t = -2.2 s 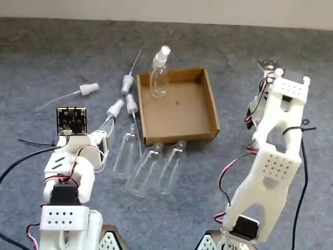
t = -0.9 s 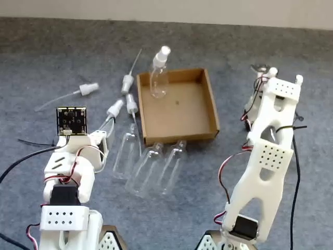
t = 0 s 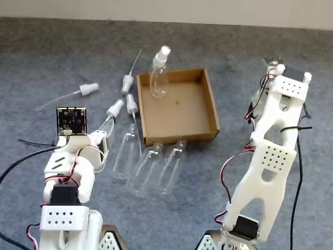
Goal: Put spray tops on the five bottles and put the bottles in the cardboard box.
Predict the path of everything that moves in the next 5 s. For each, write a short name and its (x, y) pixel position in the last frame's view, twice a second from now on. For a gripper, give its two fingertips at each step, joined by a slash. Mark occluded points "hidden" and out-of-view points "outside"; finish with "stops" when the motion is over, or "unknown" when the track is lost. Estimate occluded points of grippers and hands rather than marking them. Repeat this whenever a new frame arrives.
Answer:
clear plastic bottle: (273, 127) (231, 149) (247, 179) hidden hidden (251, 195) hidden hidden hidden hidden hidden
clear plastic bottle: (172, 168) (170, 170) (165, 171) (162, 171) stops
left gripper: (82, 118)/(113, 118) (89, 119)/(119, 123) (93, 120)/(121, 125) stops
right gripper: (256, 127)/(279, 130) (246, 109)/(273, 112) (251, 119)/(279, 124) (290, 172)/(311, 183) (296, 199)/(314, 212) (270, 196)/(289, 208) (261, 186)/(287, 202) (263, 192)/(286, 207) (255, 203)/(277, 216) (248, 198)/(271, 209) (253, 167)/(277, 175)

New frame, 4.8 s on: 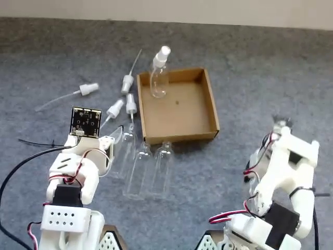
clear plastic bottle: hidden (275, 157) (267, 143) (258, 142) (257, 142) (257, 142) (256, 142) hidden hidden hidden (238, 144)
left gripper: (94, 120)/(122, 126) (94, 120)/(122, 126) (94, 120)/(122, 126) (94, 120)/(122, 126) (94, 120)/(122, 126) (94, 120)/(122, 126) (93, 120)/(121, 125) (89, 117)/(116, 122) (85, 105)/(105, 112) (82, 93)/(95, 103) (77, 83)/(84, 94)
right gripper: (246, 181)/(271, 190) (264, 147)/(286, 154) (259, 133)/(281, 138) (247, 133)/(270, 135) (244, 136)/(269, 139) (242, 139)/(267, 141) (242, 138)/(267, 140) (245, 125)/(269, 128) (237, 130)/(260, 129) (228, 135)/(251, 130) (220, 139)/(243, 130)

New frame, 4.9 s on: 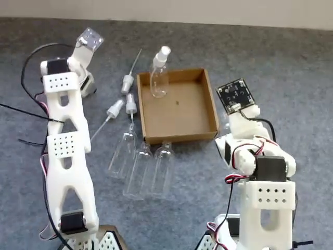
clear plastic bottle: (238, 144) (237, 143) (236, 142) (218, 141) (196, 139) (183, 138) (183, 136) (184, 135) (184, 137) (184, 137) (183, 135)
white spray top with tube: hidden hidden hidden hidden hidden (176, 55) (185, 51) (191, 54) (188, 82) (182, 99) (177, 98)
left gripper: (79, 83)/(86, 95) (69, 80)/(75, 89) (58, 77)/(63, 83) (95, 66)/(104, 72) (143, 53)/(157, 59) (175, 43)/(192, 50) (183, 38)/(201, 45) (188, 40)/(207, 48) (185, 70)/(201, 78) (177, 88)/(195, 95) (170, 85)/(191, 94)
right gripper: (221, 140)/(243, 130) (220, 139)/(243, 129) (219, 139)/(242, 129) (202, 139)/(224, 127) (180, 139)/(202, 125) (168, 137)/(190, 123) (168, 134)/(190, 120) (168, 132)/(191, 118) stops

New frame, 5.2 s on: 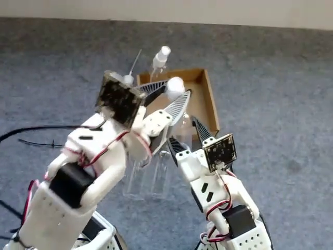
clear plastic bottle: (182, 134) (182, 134) (181, 133) (182, 135) (181, 136) (178, 133) (171, 123) (165, 114) (169, 101) (179, 85) (189, 69)
white spray top with tube: (176, 94) (178, 102) (178, 103) (180, 106) (177, 107) (173, 103) (166, 92) (160, 81) (165, 69) (178, 55) (190, 42)
left gripper: (169, 81)/(190, 91) (157, 71)/(183, 80) (151, 73)/(172, 79) (167, 84)/(185, 89) (167, 86)/(185, 91) (160, 92)/(179, 99) (149, 106)/(170, 114) (139, 121)/(161, 130) (130, 124)/(153, 133) (124, 119)/(146, 127) (118, 115)/(139, 121)
right gripper: (168, 130)/(192, 116) (167, 128)/(192, 116) (167, 127)/(192, 116) (168, 129)/(193, 118) (167, 131)/(192, 120) (164, 128)/(188, 117) (157, 119)/(182, 109) (150, 110)/(176, 101) (154, 96)/(180, 89) (166, 79)/(190, 75) (177, 62)/(201, 60)

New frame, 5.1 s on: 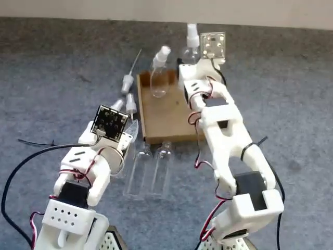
clear plastic bottle: (191, 66) (190, 66) (190, 72) (191, 75) (192, 76) (193, 78) (194, 81) (193, 82) stops
white spray top with tube: (193, 39) (189, 39) (188, 46) (189, 50) (191, 50) (194, 54) (196, 58) (194, 60) stops
right gripper: (179, 59)/(203, 57) (178, 58)/(201, 55) (178, 66)/(201, 63) (178, 68)/(202, 66) (179, 69)/(203, 67) (181, 72)/(204, 70) (182, 74)/(207, 72) (184, 75)/(210, 73) (185, 93)/(210, 88) (167, 139)/(189, 130) (154, 171)/(174, 163)

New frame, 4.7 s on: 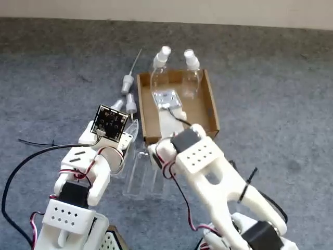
clear plastic bottle: (162, 171) (162, 171) (191, 166) (245, 164) hidden hidden hidden hidden hidden hidden hidden
right gripper: (154, 165)/(175, 154) (155, 176)/(174, 168) (184, 170)/(203, 164) (239, 174)/(259, 170) (244, 164)/(265, 162) (250, 154)/(272, 154) (255, 144)/(279, 146) (255, 145)/(279, 145) (254, 146)/(279, 144) (254, 142)/(278, 143) (253, 139)/(276, 141)

